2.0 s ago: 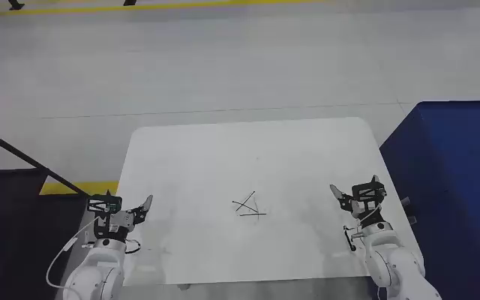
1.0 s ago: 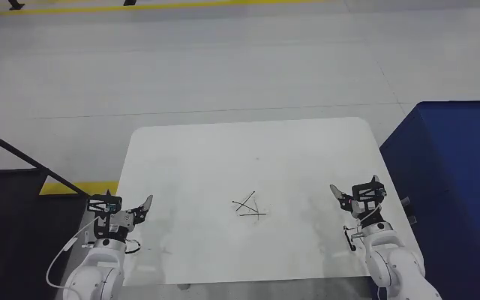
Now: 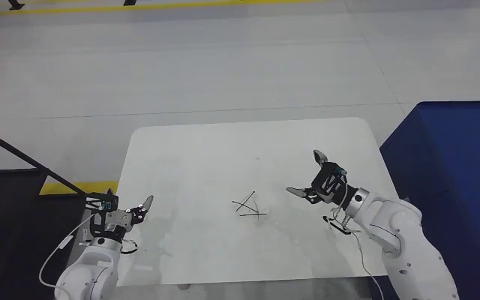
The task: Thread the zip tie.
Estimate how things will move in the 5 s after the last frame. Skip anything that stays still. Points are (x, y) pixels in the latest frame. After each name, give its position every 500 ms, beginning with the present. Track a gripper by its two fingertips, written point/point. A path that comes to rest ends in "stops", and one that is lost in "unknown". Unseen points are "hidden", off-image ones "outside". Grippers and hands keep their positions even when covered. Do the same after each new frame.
robot's right gripper: (286, 192)/(314, 152) (269, 199)/(289, 155) (254, 200)/(262, 157) (247, 219)/(246, 182) (244, 208)/(244, 207) (242, 209)/(242, 203) (243, 217)/(242, 206) (242, 213)/(242, 212) (246, 211)/(246, 211) (246, 221)/(245, 205) (243, 219)/(242, 207)

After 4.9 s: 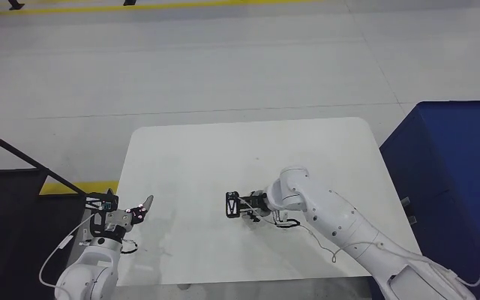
black zip tie: hidden hidden hidden hidden (250, 212) (251, 212) (258, 214) (259, 214) (254, 228) (252, 242) (253, 246)
robot's left gripper: (110, 190)/(156, 197) (110, 190)/(156, 197) (110, 190)/(156, 197) (110, 190)/(156, 197) (110, 190)/(156, 197) (110, 190)/(156, 197) (117, 186)/(164, 200) (141, 193)/(186, 223) (203, 216)/(227, 254) (229, 226)/(242, 263) (245, 243)/(246, 247)
robot's right gripper: (244, 218)/(243, 206) (240, 213)/(240, 213) (247, 210)/(247, 210) (251, 213)/(251, 212) (251, 213)/(251, 212) (256, 215)/(256, 214) (258, 223)/(258, 223) (258, 217)/(258, 217) (253, 236)/(252, 236) (251, 246)/(251, 246) (253, 250)/(253, 250)

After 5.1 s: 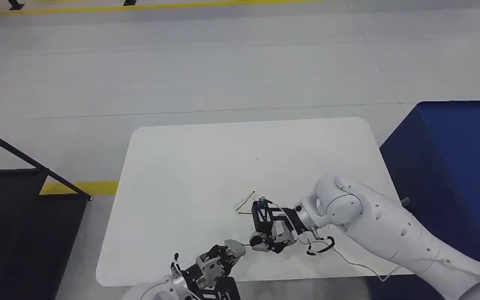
black zip tie: (253, 247) (250, 246) (243, 235) (241, 235) (247, 235) (255, 240) (255, 239) (255, 239) (258, 236) (261, 234) (267, 230)
robot's left gripper: (245, 245)/(245, 246) (241, 245)/(242, 245) (229, 229)/(229, 230) (226, 233)/(226, 234) (229, 231)/(229, 231) (243, 240)/(243, 241) (242, 239)/(243, 240) (242, 244)/(242, 244) (245, 246)/(245, 247) (245, 244)/(247, 245) (216, 234)/(247, 254)
robot's right gripper: (253, 250)/(253, 250) (252, 252)/(251, 250) (260, 253)/(254, 215) (267, 246)/(249, 220) (282, 216)/(254, 246) (271, 219)/(248, 250) (255, 236)/(249, 245) (252, 238)/(247, 246) (249, 245)/(247, 248) (251, 246)/(251, 246) (259, 232)/(259, 232)

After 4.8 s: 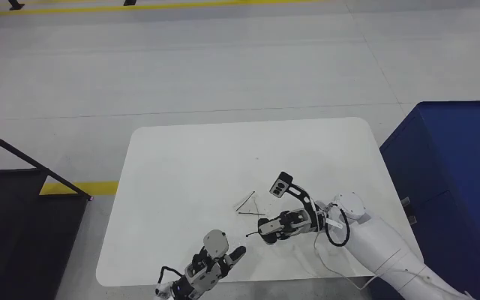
black zip tie: (263, 232) (272, 228) (268, 224) (255, 236) (261, 247) (267, 257) hidden hidden hidden hidden (286, 239)
robot's left gripper: (223, 234)/(246, 250) (209, 215)/(245, 255) (211, 215)/(246, 259) stops
robot's right gripper: (259, 232)/(258, 233) (270, 226)/(270, 226) (264, 226)/(264, 226) (249, 238)/(249, 238) (292, 259)/(291, 258) (267, 274)/(266, 272) (305, 255)/(304, 254) (295, 294)/(294, 293) (304, 292)/(302, 291) (301, 296)/(299, 294) (276, 251)/(275, 250)

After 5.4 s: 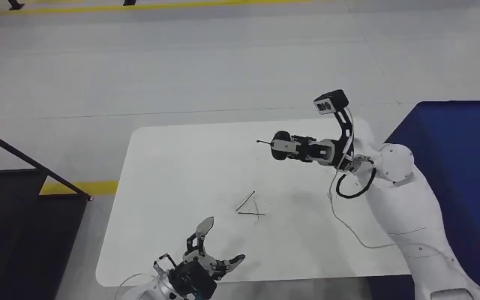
black zip tie: (276, 145) (302, 148) stops
robot's left gripper: (211, 215)/(246, 259) (211, 215)/(246, 259) (241, 196)/(272, 241) (241, 172)/(273, 211) (240, 171)/(265, 209) (240, 172)/(260, 203) (239, 176)/(256, 203) (244, 180)/(254, 196) (245, 182)/(255, 199) (245, 183)/(253, 196) (245, 183)/(250, 191)
robot's right gripper: (270, 145)/(270, 145) (296, 148)/(296, 148) stops

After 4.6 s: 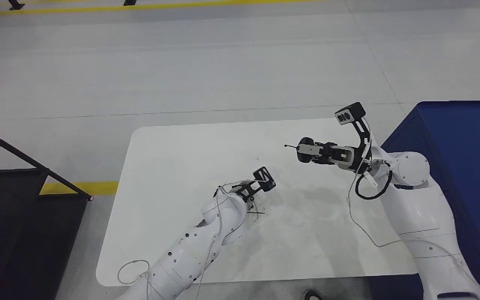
black zip tie: (302, 148) (302, 148) (302, 148) (302, 148) (312, 150) (325, 154) (325, 164) (325, 171) (318, 174) (309, 189) (311, 199)
black zip tie: (251, 202) (249, 201) (249, 200) (249, 199) hidden (262, 170) (268, 170) (271, 170) (276, 174) (281, 182) (283, 192)
robot's left gripper: (245, 183)/(253, 195) (245, 184)/(249, 190) (246, 187)/(247, 187) (263, 182)/(264, 182) (268, 163)/(268, 164) (267, 159)/(268, 159) (278, 162)/(278, 162) (277, 162)/(278, 162) (281, 169)/(281, 170) (286, 175)/(286, 176) (288, 189)/(288, 189)
robot's right gripper: (296, 148)/(296, 148) (296, 148)/(296, 148) (296, 148)/(296, 148) (296, 148)/(296, 148) (307, 153)/(307, 153) (319, 152)/(318, 152) (321, 170)/(320, 171) (320, 171)/(320, 171) (309, 173)/(309, 174) (302, 186)/(302, 186) (308, 200)/(308, 200)

